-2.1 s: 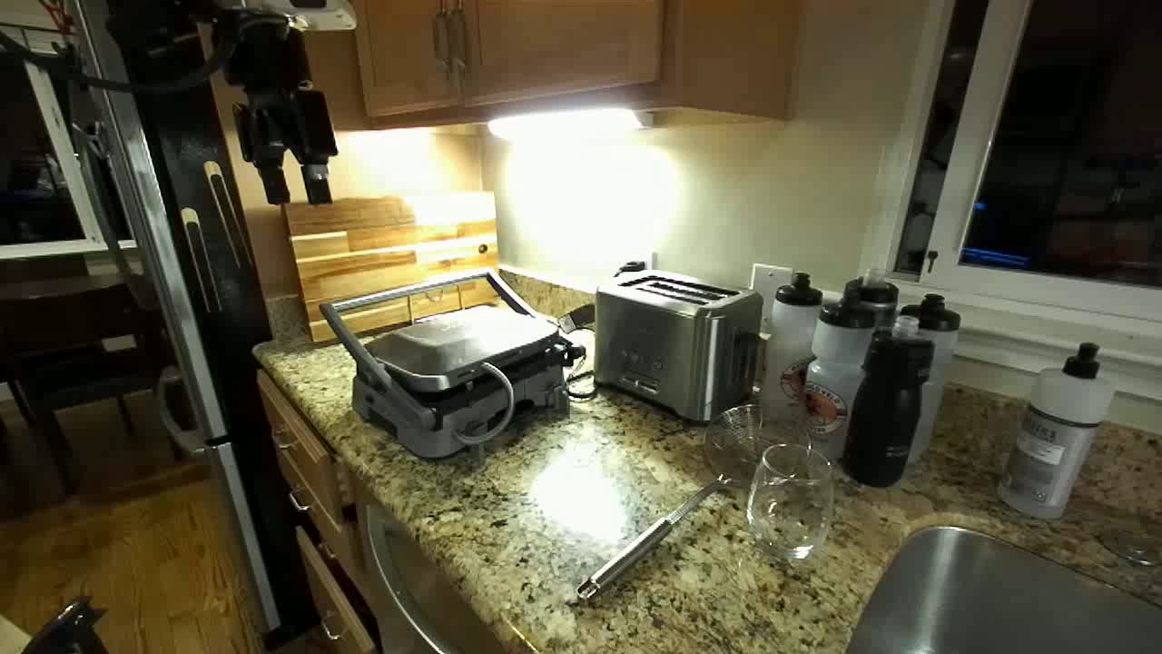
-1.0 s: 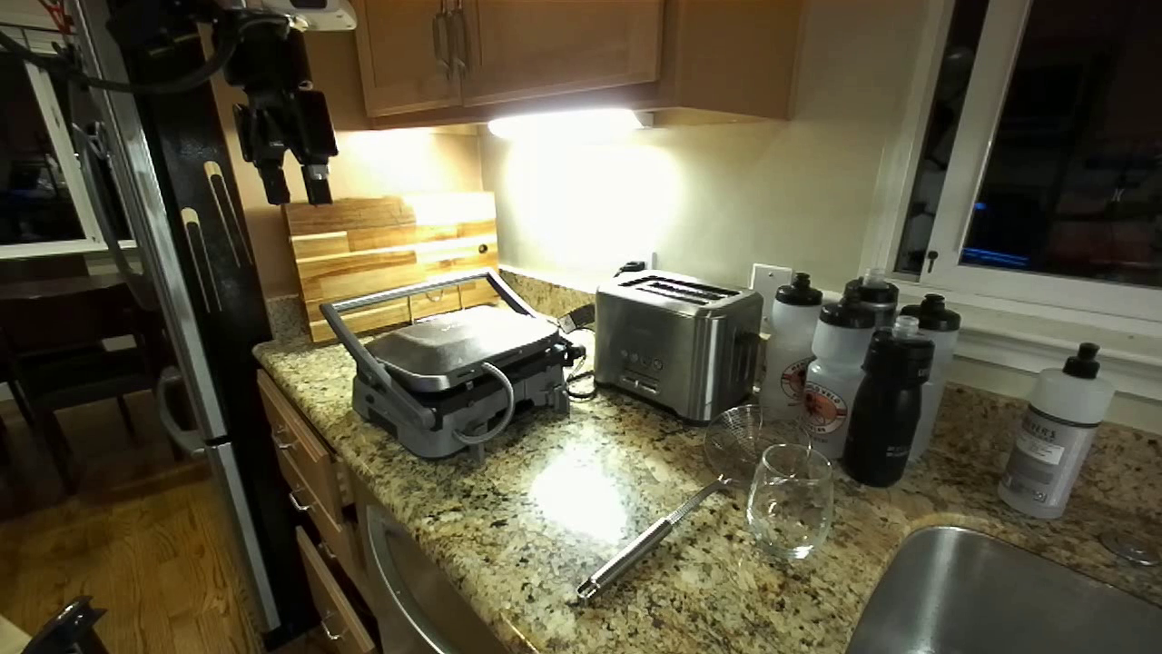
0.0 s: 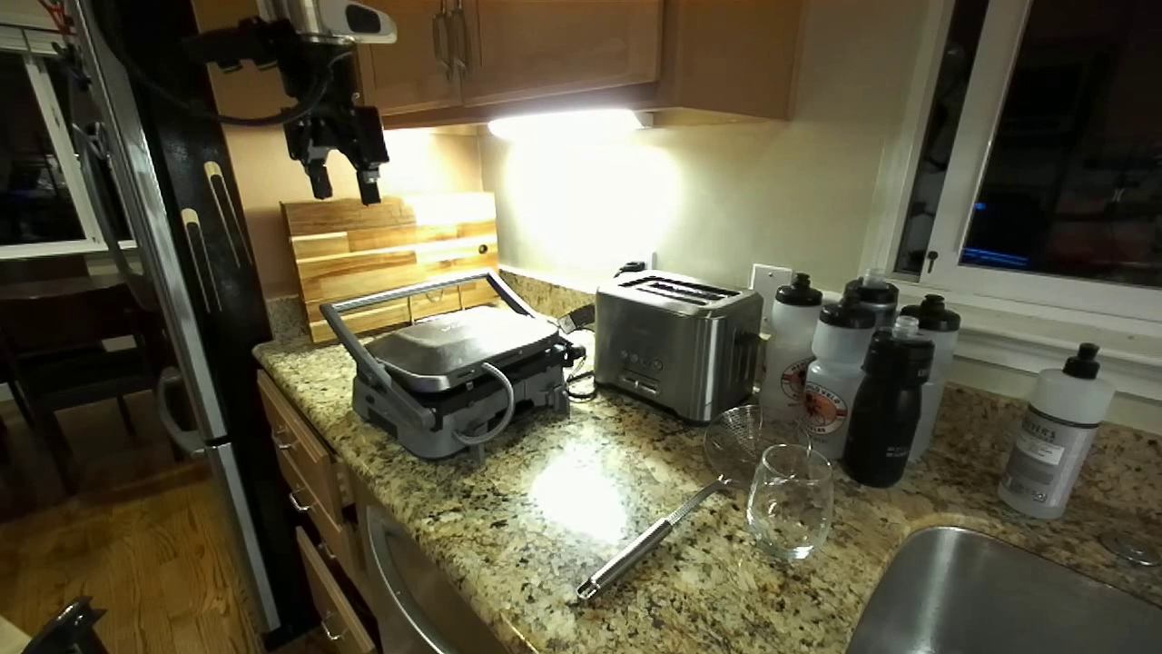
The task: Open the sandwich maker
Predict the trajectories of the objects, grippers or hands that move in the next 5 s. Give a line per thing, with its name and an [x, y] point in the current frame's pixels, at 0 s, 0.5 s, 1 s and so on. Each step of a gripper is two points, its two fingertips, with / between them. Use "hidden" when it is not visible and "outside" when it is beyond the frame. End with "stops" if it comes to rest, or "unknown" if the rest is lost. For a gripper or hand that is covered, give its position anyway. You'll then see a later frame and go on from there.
gripper: [370, 202]/[325, 197] [393, 223]/[350, 216] [397, 225]/[354, 217] [422, 248]/[384, 241] [421, 263]/[389, 257] [422, 265]/[391, 260] [423, 276]/[392, 269] [429, 290]/[399, 282] [424, 294]/[409, 289] stops

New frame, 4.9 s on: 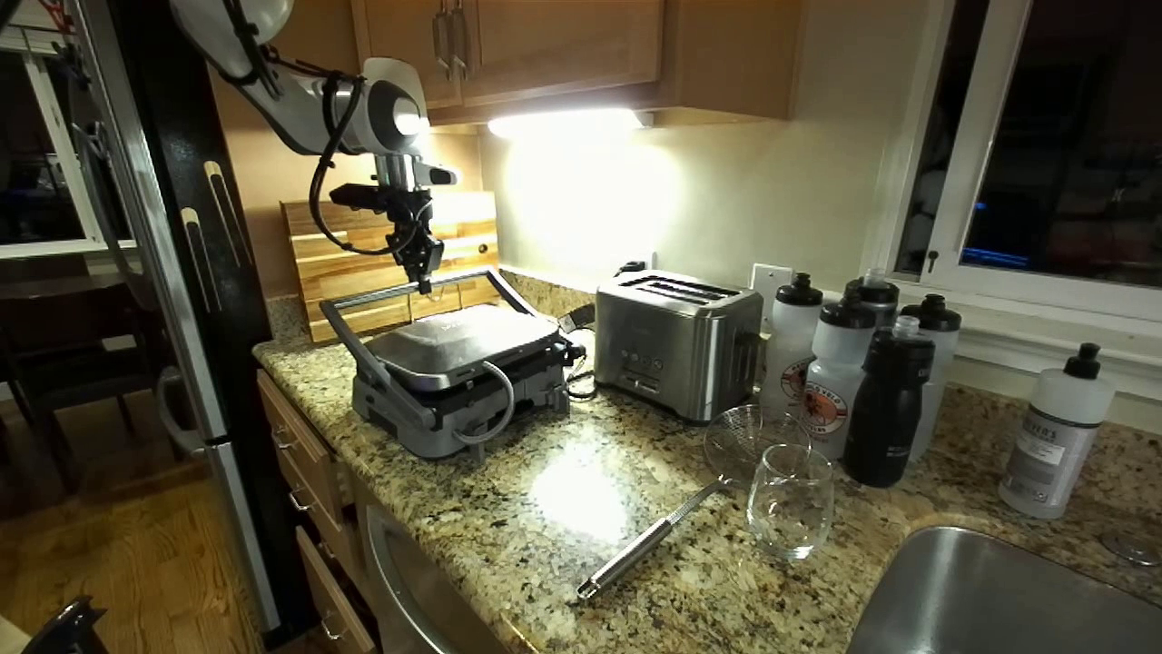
silver sandwich maker lid with handle: [450, 340] [454, 331] [458, 325] [463, 321] [463, 320] [464, 319] [468, 318] [481, 317] [495, 321] [507, 333] [515, 340]
gripper: [425, 293]/[417, 291] [429, 273]/[422, 271] [439, 247]/[432, 246] [453, 229]/[446, 228] [451, 231]/[443, 230] [450, 232]/[443, 231] [461, 223]/[454, 222] [495, 208]/[488, 208] [534, 214]/[526, 215] [566, 242]/[558, 244] [573, 273]/[566, 273]

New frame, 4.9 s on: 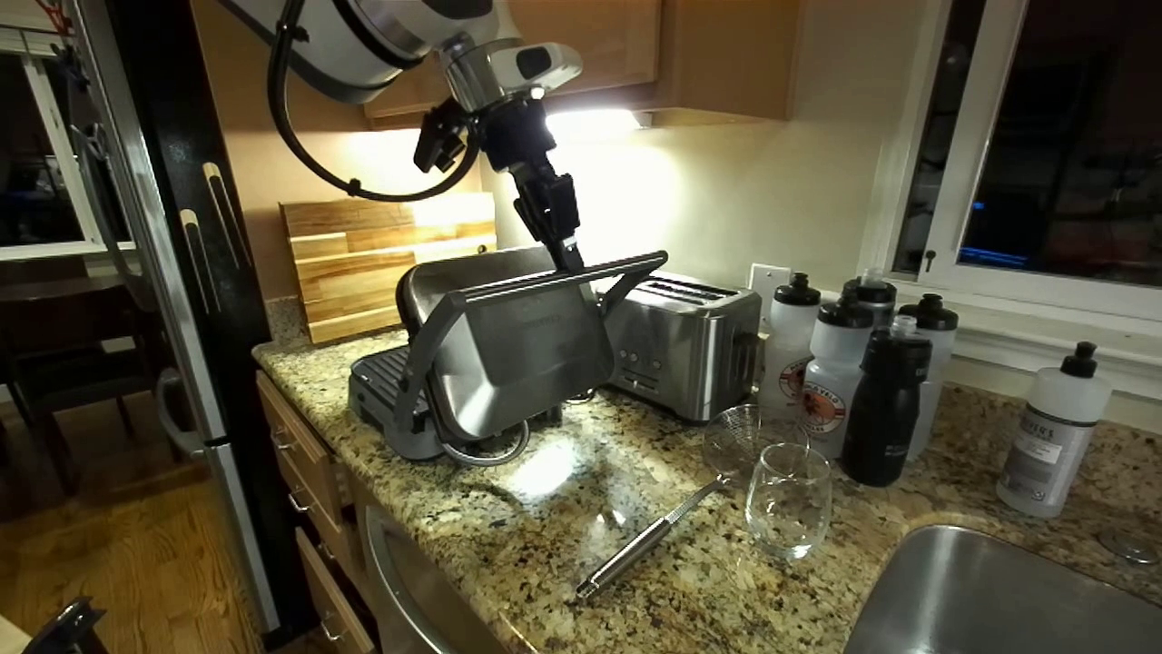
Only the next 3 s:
gripper: [575, 273]/[567, 273] [569, 271]/[561, 271] [550, 287]/[532, 288] [530, 269]/[506, 276] [488, 217]/[462, 227] [426, 198]/[400, 197] [420, 198]/[393, 198]

